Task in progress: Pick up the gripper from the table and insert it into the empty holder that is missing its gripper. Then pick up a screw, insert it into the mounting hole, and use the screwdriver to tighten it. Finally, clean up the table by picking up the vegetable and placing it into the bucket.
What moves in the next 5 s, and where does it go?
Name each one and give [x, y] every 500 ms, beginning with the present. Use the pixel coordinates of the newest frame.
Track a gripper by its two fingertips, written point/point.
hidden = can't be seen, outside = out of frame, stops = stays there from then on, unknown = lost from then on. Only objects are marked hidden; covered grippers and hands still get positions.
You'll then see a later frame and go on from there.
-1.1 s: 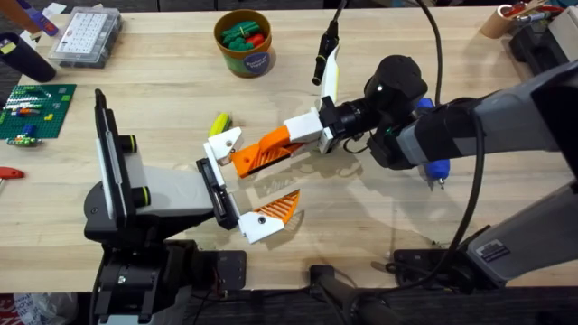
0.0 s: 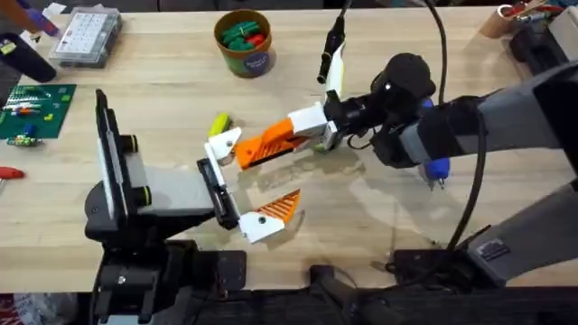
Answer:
orange ribbed gripper finger: [268, 151] [264, 147] [261, 148] [257, 146] [253, 145] stops
robot's right gripper: [266, 141]/[266, 141] [264, 135]/[264, 135] [259, 139]/[259, 139] [255, 136]/[255, 136] [250, 138]/[250, 138] [247, 138]/[247, 138] [248, 134]/[248, 134] [247, 133]/[247, 133] [245, 131]/[245, 131] [244, 128]/[244, 128] [246, 133]/[246, 133]

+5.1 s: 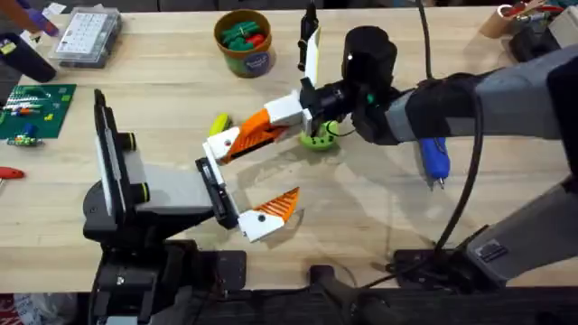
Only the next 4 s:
robot's right gripper: [246, 133]/[246, 133] [246, 132]/[246, 132] [249, 134]/[249, 134] [249, 137]/[249, 137] [245, 136]/[245, 136] [245, 136]/[245, 136] [238, 126]/[247, 143] [235, 121]/[247, 144] [249, 115]/[266, 139]

